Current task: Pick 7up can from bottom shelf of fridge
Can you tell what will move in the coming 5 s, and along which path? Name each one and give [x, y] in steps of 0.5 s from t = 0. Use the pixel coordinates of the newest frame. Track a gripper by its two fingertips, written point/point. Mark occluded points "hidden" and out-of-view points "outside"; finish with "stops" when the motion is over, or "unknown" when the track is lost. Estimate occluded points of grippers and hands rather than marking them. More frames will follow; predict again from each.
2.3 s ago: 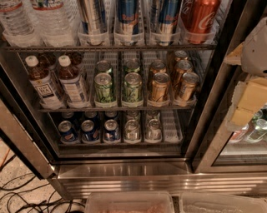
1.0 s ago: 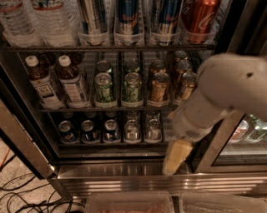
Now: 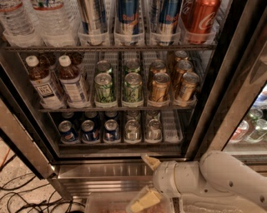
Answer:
robot gripper: [129, 211]/[142, 156] [124, 189]/[145, 137] [119, 168]/[148, 119] [115, 163]/[145, 117] [102, 153]/[136, 112] [92, 144]/[132, 108] [101, 146]/[145, 121] [105, 157]/[150, 134] [108, 159]/[151, 135] [109, 158]/[150, 134] [110, 157]/[150, 135]

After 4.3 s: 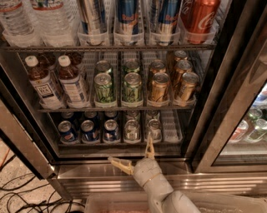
robot gripper: [109, 158]/[150, 133] [110, 157]/[150, 135] [111, 156]/[151, 136] [112, 157]/[152, 139] [114, 157]/[154, 141] [114, 158]/[155, 142] [113, 160]/[153, 141] [119, 154]/[146, 142] [127, 148]/[137, 144] stops

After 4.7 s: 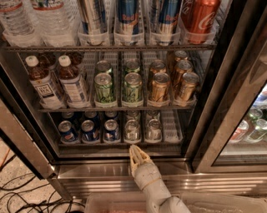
robot gripper: [131, 146]/[133, 146] [128, 148]/[137, 144] [124, 150]/[140, 142] [121, 150]/[142, 140] [120, 147]/[141, 137] [119, 144]/[141, 134] [119, 140]/[141, 130] [119, 135]/[141, 126] [117, 133]/[141, 124] [120, 131]/[140, 124] [123, 129]/[140, 124]

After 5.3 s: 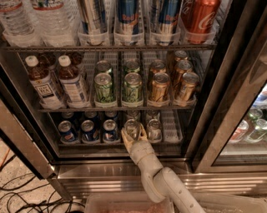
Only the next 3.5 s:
7up can: [132, 130] [134, 128] [135, 130] [135, 135] [137, 143] [136, 150] [134, 148] [133, 144]
robot gripper: [123, 129]/[140, 124] [124, 128]/[143, 120] [125, 132]/[142, 121] [126, 139]/[141, 124] [129, 149]/[141, 130] [129, 160]/[138, 134] [128, 159]/[134, 129] [126, 155]/[131, 122]

